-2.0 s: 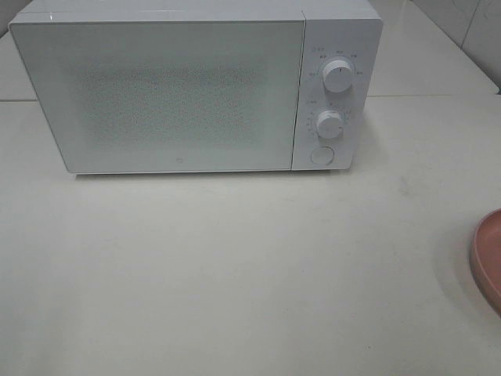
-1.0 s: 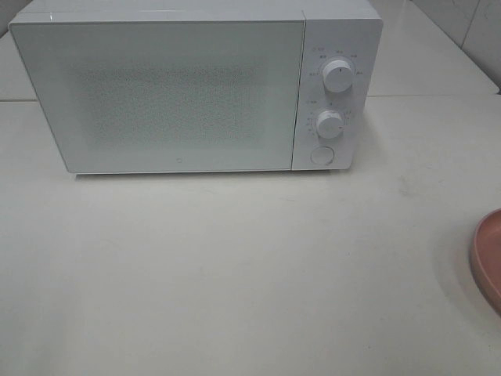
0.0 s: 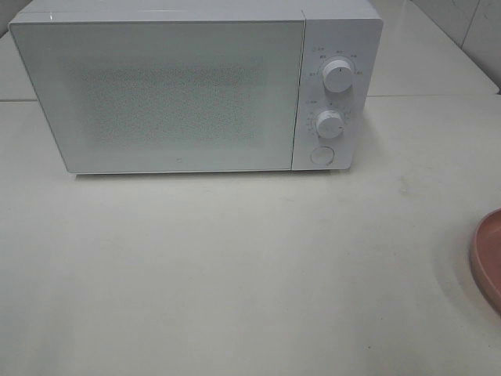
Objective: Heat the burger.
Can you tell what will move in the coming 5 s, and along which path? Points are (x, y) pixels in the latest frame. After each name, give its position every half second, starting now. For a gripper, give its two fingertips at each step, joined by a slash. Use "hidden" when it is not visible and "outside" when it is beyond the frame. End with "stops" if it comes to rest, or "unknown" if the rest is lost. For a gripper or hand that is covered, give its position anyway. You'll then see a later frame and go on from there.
black robot gripper: outside (498, 88)/(499, 80) (473, 88)/(478, 78) (434, 115)/(440, 106) (388, 155)/(394, 146) (362, 177)/(368, 169) (364, 183)/(369, 176) (375, 186)/(378, 179) (379, 188)/(381, 181) (355, 190)/(357, 183) (338, 179)/(339, 173)

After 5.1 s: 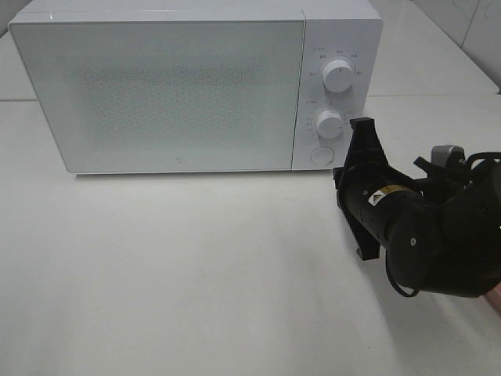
white microwave door: (168, 97) (168, 97) (168, 97) (168, 97) (168, 97) (168, 97) (164, 111) (133, 147) (90, 180) (73, 191) (71, 191)
black robot gripper: (335, 175)/(337, 169) (320, 169)/(322, 163) (315, 163)/(317, 157) (317, 160)/(318, 154) (318, 158)/(320, 153) (320, 158)/(321, 153) (319, 158)/(321, 152) (319, 157)/(320, 152) (318, 157)/(320, 151) stops

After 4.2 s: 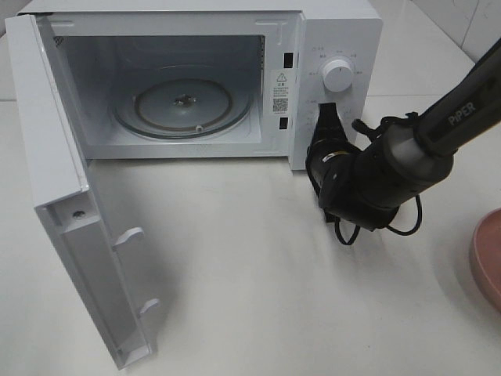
black robot gripper: (318, 156)/(319, 150) (316, 155)/(319, 149) (314, 154)/(318, 148) (330, 168)/(336, 162) (400, 219)/(422, 209) (431, 246)/(465, 230) (451, 277)/(493, 252) (444, 289)/(487, 262) (445, 298)/(487, 268) (468, 295)/(491, 275) (488, 291)/(495, 279)

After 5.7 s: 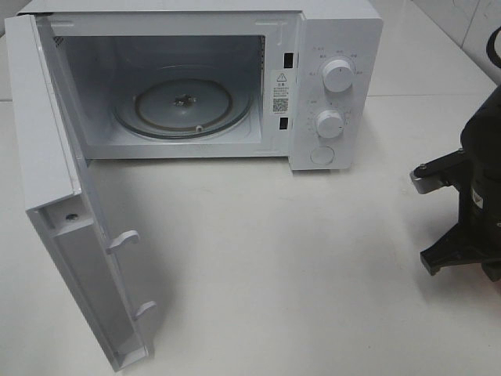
pink plate: hidden hidden (492, 247) (462, 241) (392, 240) (328, 238) (283, 236) (261, 221) (255, 199) (252, 191) (241, 179)
burger: hidden hidden hidden hidden hidden (318, 203) (266, 199) (242, 185) (236, 165) (233, 160) (222, 148)
black robot gripper: (493, 280)/(499, 271) (492, 282)/(498, 272) (472, 287)/(478, 274) (434, 286)/(438, 270) (391, 289)/(394, 272) (350, 289)/(352, 272) (321, 278)/(322, 259) (310, 255)/(309, 236) (311, 224)/(309, 206) (315, 212)/(313, 195) (302, 200)/(299, 183)

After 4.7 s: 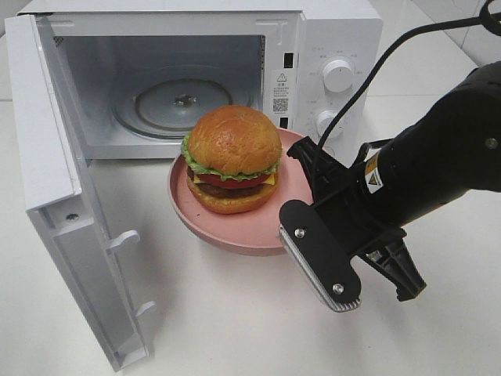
pink plate: (252, 190) (233, 172) (214, 154) (199, 141) (187, 125) (184, 113) (182, 101) (174, 89) (174, 98) (169, 103) (169, 103)
burger: (233, 159) (215, 141) (197, 123) (184, 112) (176, 95) (172, 86) (168, 73) (160, 62) (162, 70) (159, 78) (159, 78)
black robot gripper: (316, 211)/(314, 194) (292, 192)/(289, 175) (267, 172)/(265, 157) (247, 159)/(244, 144) (229, 144)/(228, 130) (219, 134)/(218, 120) (205, 123)/(204, 110) (195, 113)/(194, 100) (196, 121)/(195, 108) (187, 134)/(187, 79) (193, 145)/(191, 55)

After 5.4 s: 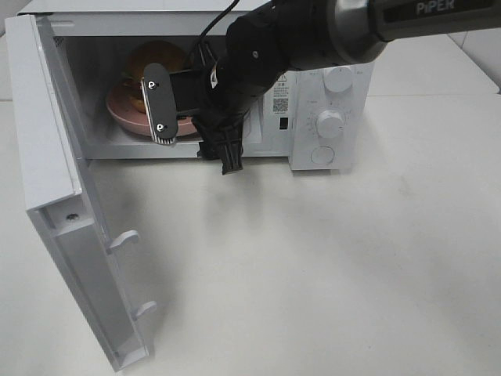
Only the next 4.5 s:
black robot gripper: (204, 152)/(202, 51) (232, 171)/(243, 54) (262, 190)/(286, 68) (314, 198)/(343, 86) (385, 188)/(427, 86) (467, 202)/(488, 171) outside outside outside outside

